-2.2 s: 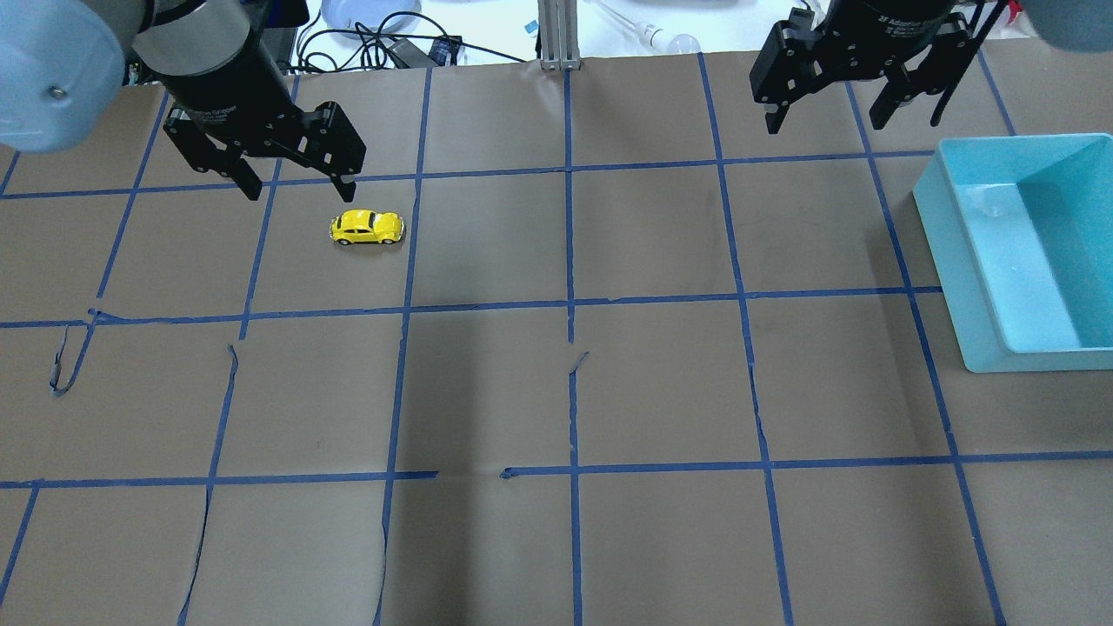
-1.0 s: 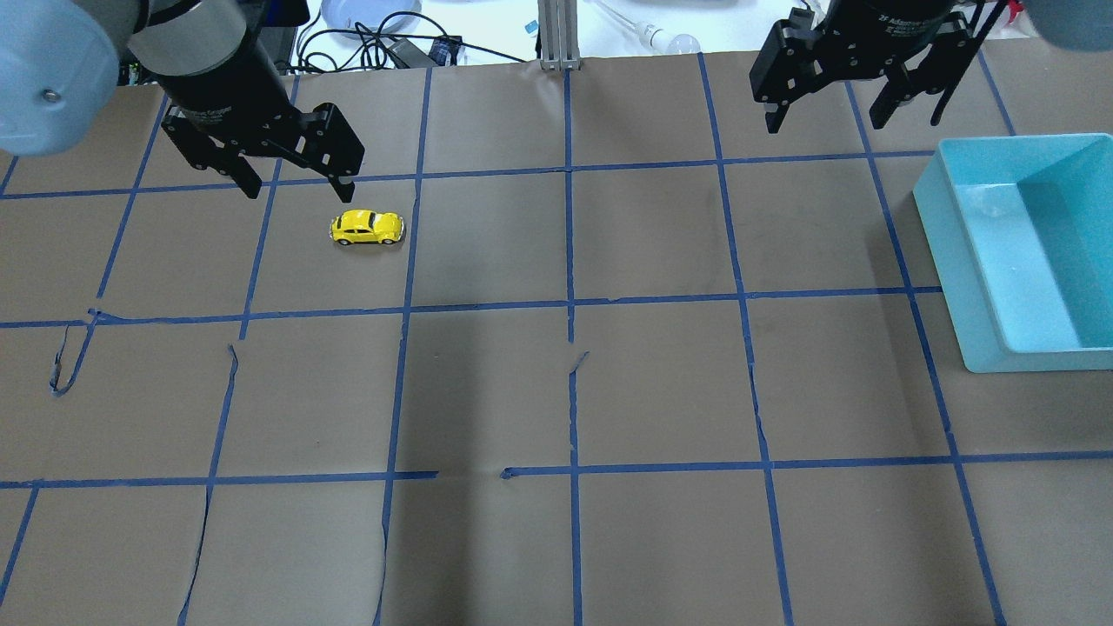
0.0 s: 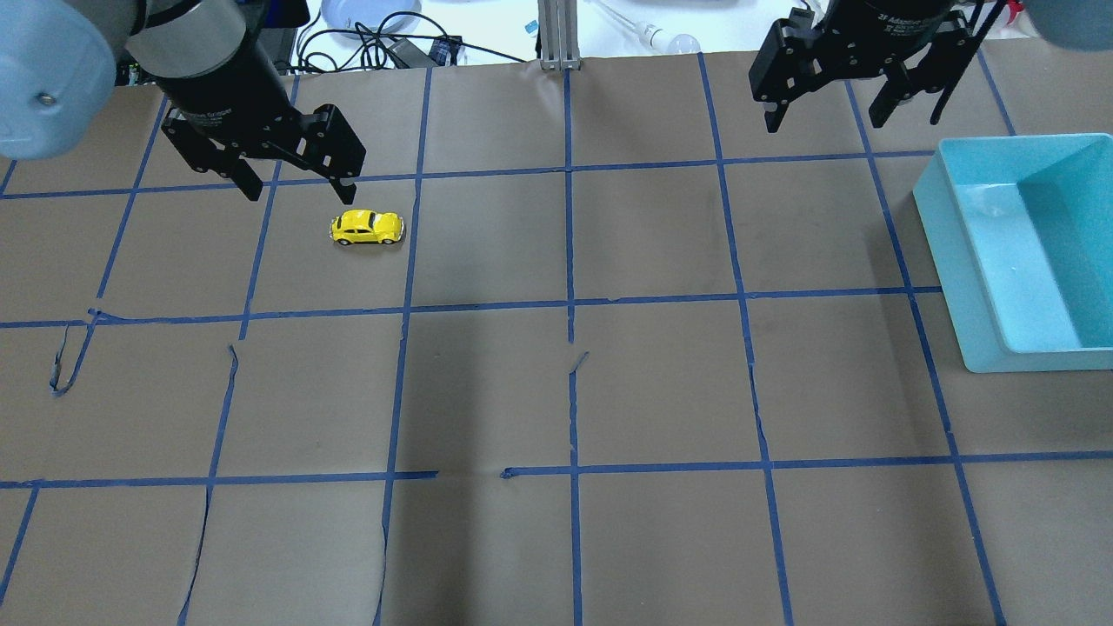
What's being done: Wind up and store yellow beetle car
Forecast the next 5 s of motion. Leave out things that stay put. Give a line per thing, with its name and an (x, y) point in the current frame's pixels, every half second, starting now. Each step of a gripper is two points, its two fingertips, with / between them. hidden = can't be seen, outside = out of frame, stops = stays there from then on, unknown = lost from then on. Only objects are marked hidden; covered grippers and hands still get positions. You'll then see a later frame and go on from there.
robot's left gripper: (263, 195)/(348, 196) (264, 197)/(349, 198) (267, 201)/(350, 201) (264, 197)/(349, 183) (278, 199)/(348, 152) (325, 205)/(370, 151) (320, 218)/(354, 169) (339, 232)/(362, 184) (357, 235)/(373, 189) (362, 243)/(378, 198) (363, 252)/(377, 208)

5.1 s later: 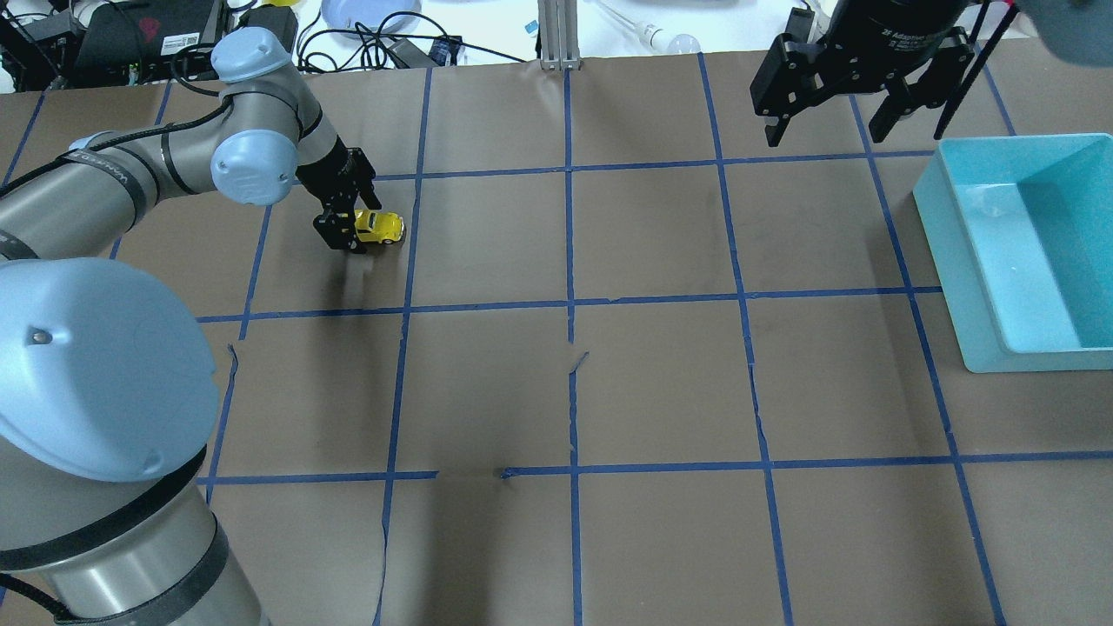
yellow beetle toy car: (367, 228) (371, 225) (382, 215) (404, 221) (424, 232) (427, 231) (421, 231) (410, 231) (399, 231) (387, 230) (379, 232)
robot's left gripper: (363, 252)/(377, 209) (377, 234)/(384, 213) (385, 223)/(389, 201) (415, 225)/(417, 204) (431, 240)/(433, 219) (436, 239)/(439, 217) (431, 239)/(434, 218) (420, 239)/(422, 218) (409, 237)/(412, 216) (394, 236)/(396, 215) (389, 238)/(390, 217)

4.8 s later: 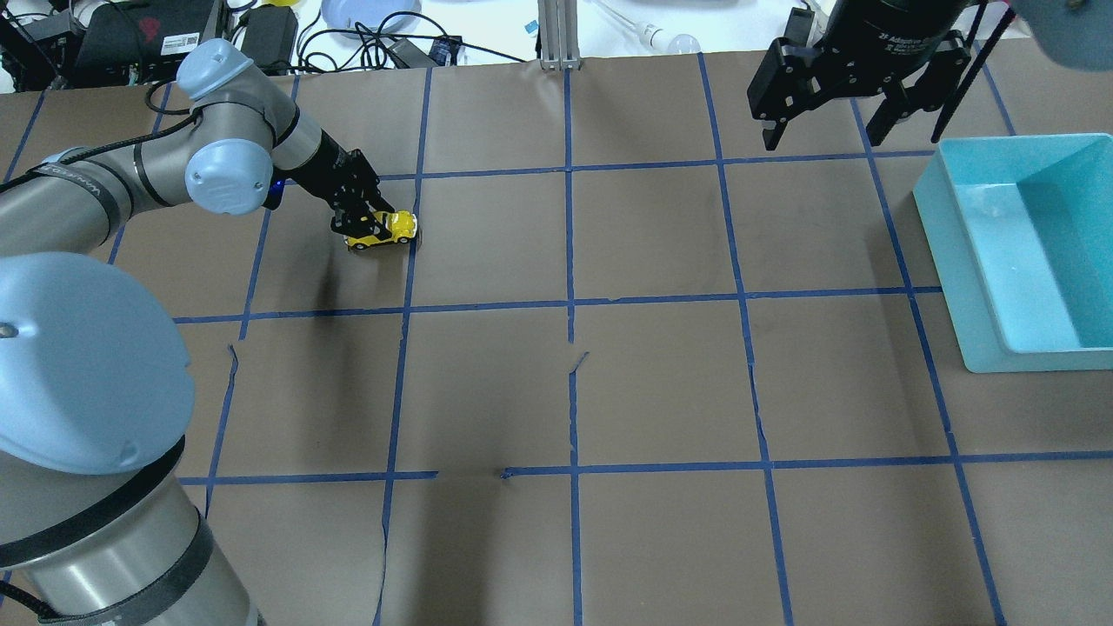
yellow beetle toy car: (381, 231) (376, 233) (366, 233) (351, 236) (350, 236) (348, 235) (388, 233) (466, 229) (544, 225) (619, 223) (668, 221)
robot's left gripper: (390, 236)/(392, 216) (387, 240)/(389, 219) (377, 242)/(378, 221) (363, 245)/(365, 224) (359, 249)/(364, 228) (355, 248)/(360, 227) (352, 243)/(360, 208) (336, 226)/(354, 180) (247, 191)/(300, 147) (148, 152)/(232, 121) (156, 145)/(245, 134)

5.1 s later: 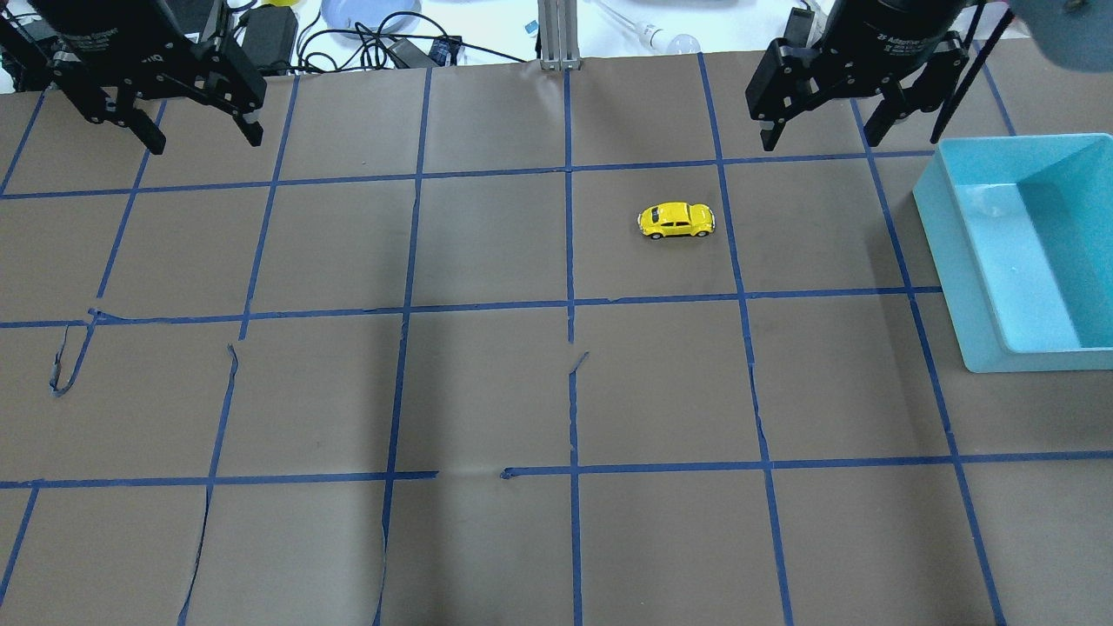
robot's left gripper: (167, 150)/(257, 141) (234, 174)/(323, 175) (235, 202)/(326, 204) (231, 211)/(321, 212) (233, 211)/(323, 212) (237, 212)/(326, 214) (239, 219)/(328, 221) stops
robot's right gripper: (770, 143)/(865, 140) (772, 146)/(865, 137) (738, 182)/(806, 156) (686, 244)/(739, 210) (660, 297)/(710, 260) (691, 268)/(714, 213) (693, 237)/(684, 182) (695, 232)/(682, 182) (690, 244)/(683, 194) (685, 243)/(679, 198) (683, 230)/(680, 208)

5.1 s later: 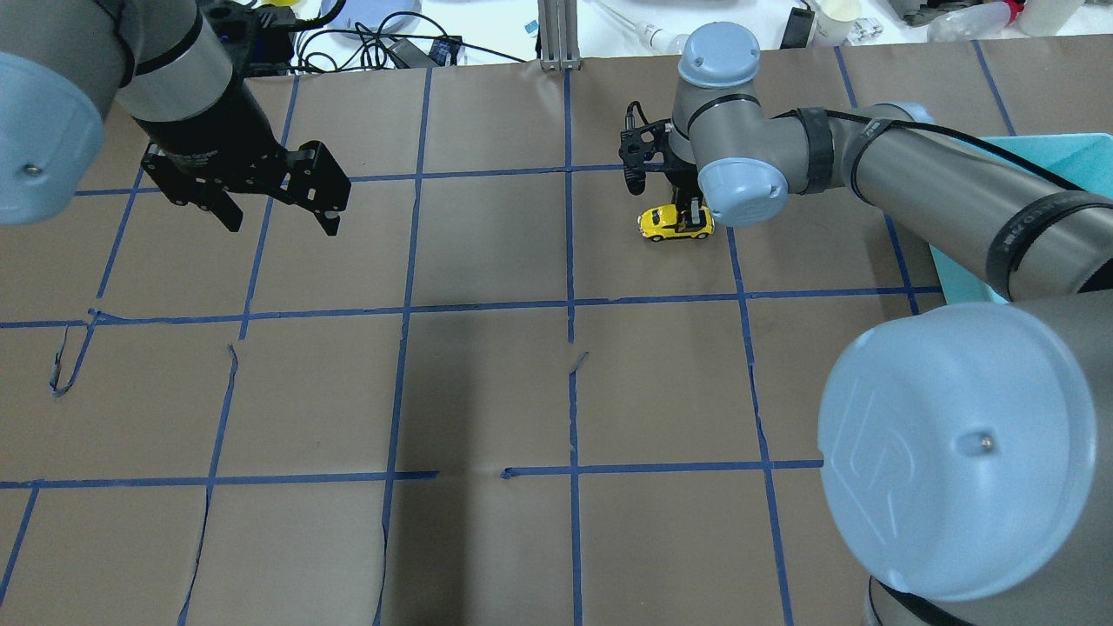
yellow beetle toy car: (675, 223) (714, 173) (872, 140) (943, 173) (991, 222) (1021, 256) (1016, 264) stops
robot's right gripper: (683, 227)/(680, 205) (721, 177)/(719, 154) (884, 138)/(884, 113) (1021, 172)/(1016, 146) (1059, 232)/(1050, 208) (1036, 265)/(1029, 241) (1061, 265)/(1047, 215) (1089, 210)/(1083, 148) (1001, 175)/(1045, 121) (835, 174)/(919, 143) (754, 172)/(848, 171)

